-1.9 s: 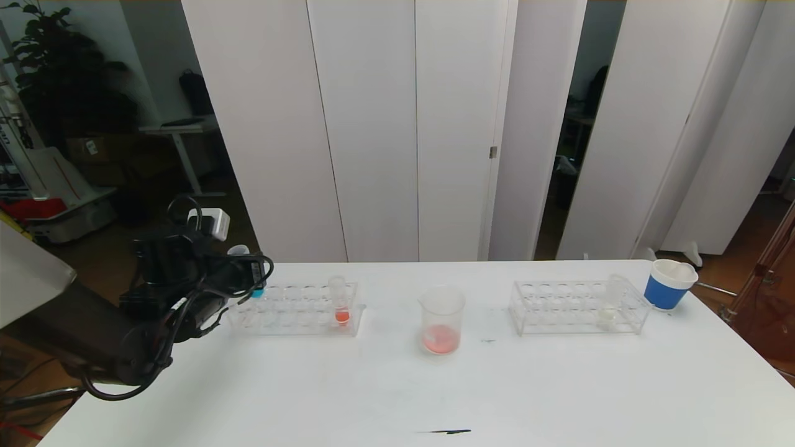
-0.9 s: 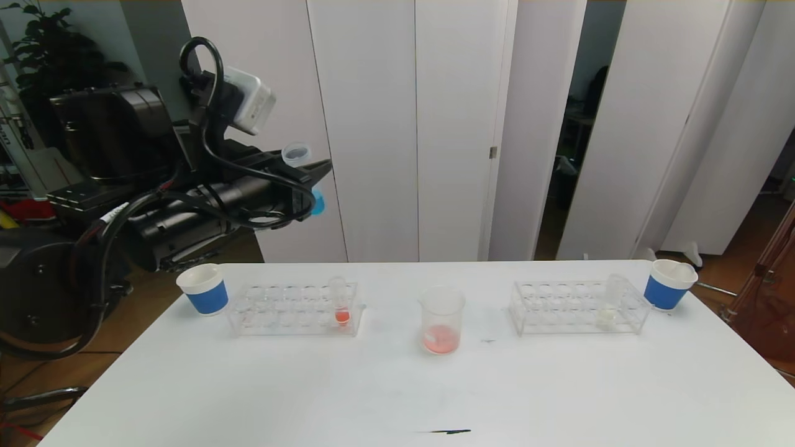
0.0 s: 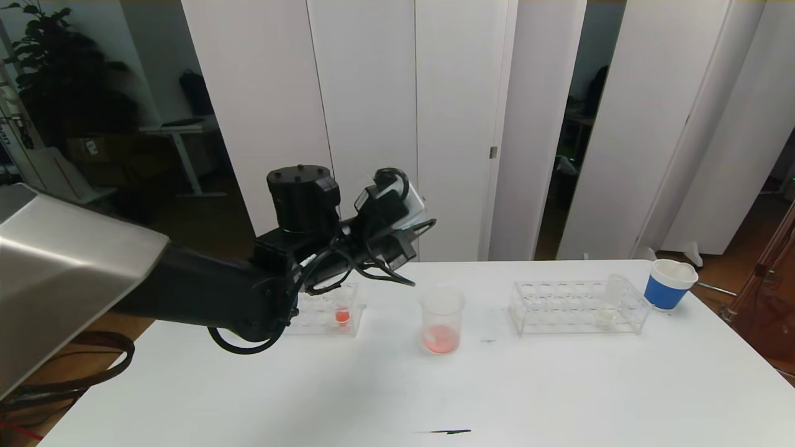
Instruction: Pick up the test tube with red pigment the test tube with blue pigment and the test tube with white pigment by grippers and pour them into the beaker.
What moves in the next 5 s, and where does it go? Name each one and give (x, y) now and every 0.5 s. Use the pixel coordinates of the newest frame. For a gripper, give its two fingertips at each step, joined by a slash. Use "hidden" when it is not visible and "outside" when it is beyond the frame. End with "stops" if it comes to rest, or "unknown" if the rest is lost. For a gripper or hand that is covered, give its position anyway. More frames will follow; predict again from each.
test tube with blue pigment: (407, 228) (424, 237) stops
left gripper: (412, 212)/(436, 221) (444, 217)/(451, 240) (445, 223)/(450, 244) (443, 228)/(447, 248) (443, 232)/(445, 251) (444, 233)/(445, 252) (445, 233)/(445, 252) (446, 232)/(446, 252) (446, 232)/(447, 251) stops

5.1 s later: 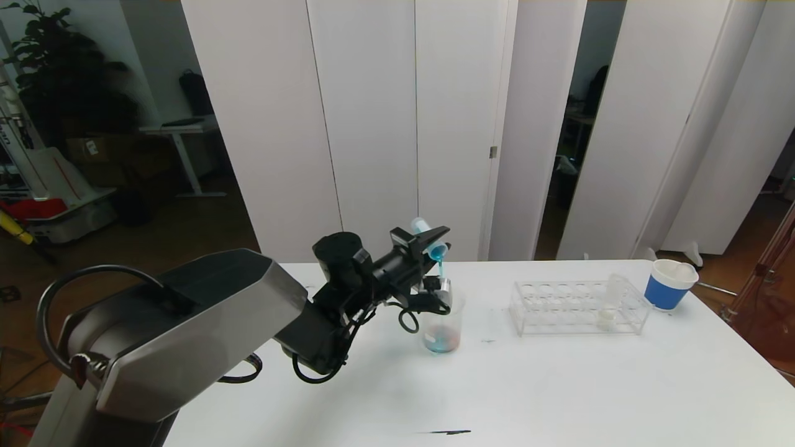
test tube with blue pigment: (429, 240) (430, 238) (430, 236) (429, 234) (424, 230) (420, 226) hidden hidden hidden (167, 229) (184, 237)
left gripper: (450, 228)/(450, 246) (451, 227)/(451, 244) (451, 225)/(451, 241) (450, 223)/(450, 239) (446, 219)/(446, 236) (403, 209)/(410, 223) (319, 193)/(340, 199) (246, 186)/(277, 187) (195, 197)/(226, 195) (158, 208)/(190, 205) (175, 220)/(206, 216)

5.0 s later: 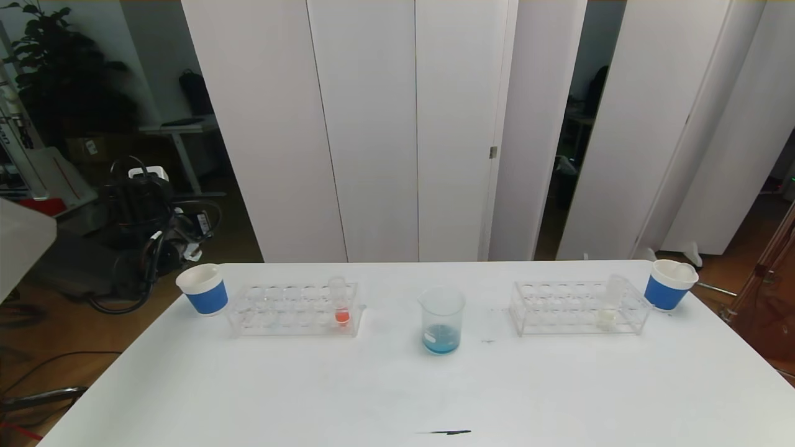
test tube with blue pigment: (184, 237) (197, 259) (205, 274) (208, 280) (211, 286) stops
left gripper: (175, 220)/(206, 216) (188, 242)/(216, 238) (193, 255)/(221, 251) (186, 255)/(226, 251) (166, 241)/(224, 235) (137, 218)/(198, 214) (84, 223)/(152, 221) outside outside outside outside

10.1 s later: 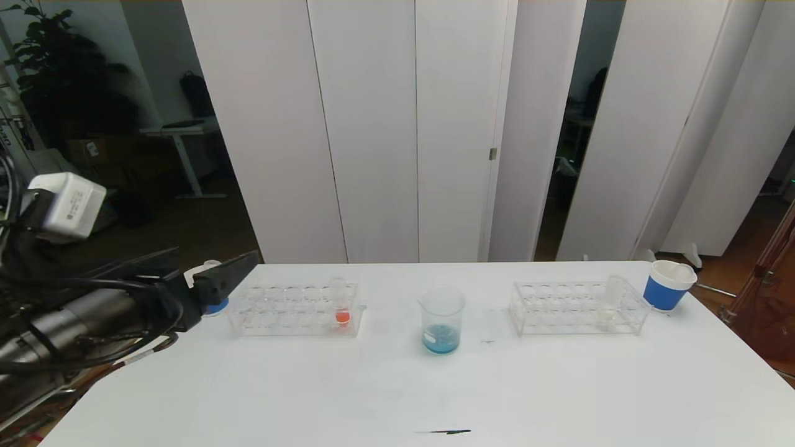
test tube with red pigment: (340, 302) (340, 302) (340, 302) (340, 302) (340, 302) (340, 302) (340, 302) (339, 301) (338, 299) (337, 287) (337, 258)
left gripper: (178, 250)/(258, 252) (252, 274)/(320, 278) (275, 293)/(338, 294) (284, 291)/(345, 291) (294, 289)/(351, 288) (304, 286)/(355, 285) (315, 284)/(350, 281) (324, 284)/(350, 281) (324, 281)/(350, 278) (322, 270)/(349, 266) (324, 240)/(352, 236)

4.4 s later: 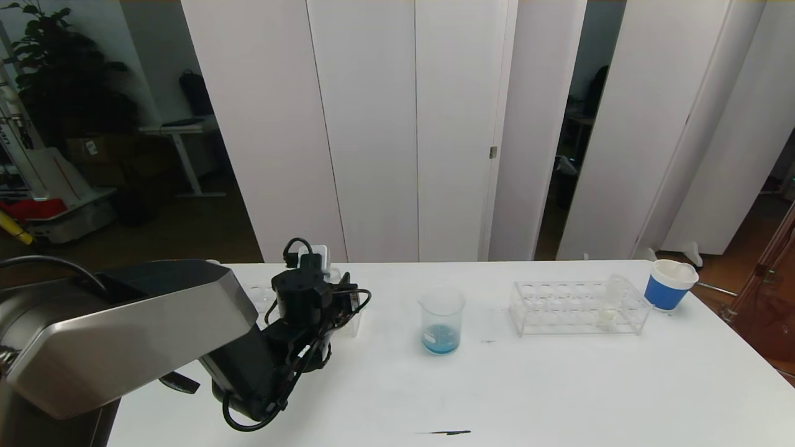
test tube with red pigment: (337, 293) (337, 264) (337, 235) (340, 208) (373, 216) (405, 224) (418, 233) (420, 243) (423, 250) stops
left gripper: (322, 276)/(348, 272) (324, 246)/(352, 242) (326, 216)/(355, 212) (331, 188)/(361, 185) (371, 195)/(398, 198) (411, 202)/(434, 212) (430, 213)/(446, 227) (438, 225)/(447, 243) (444, 234)/(447, 255) (446, 237)/(447, 257) (447, 240)/(447, 259)

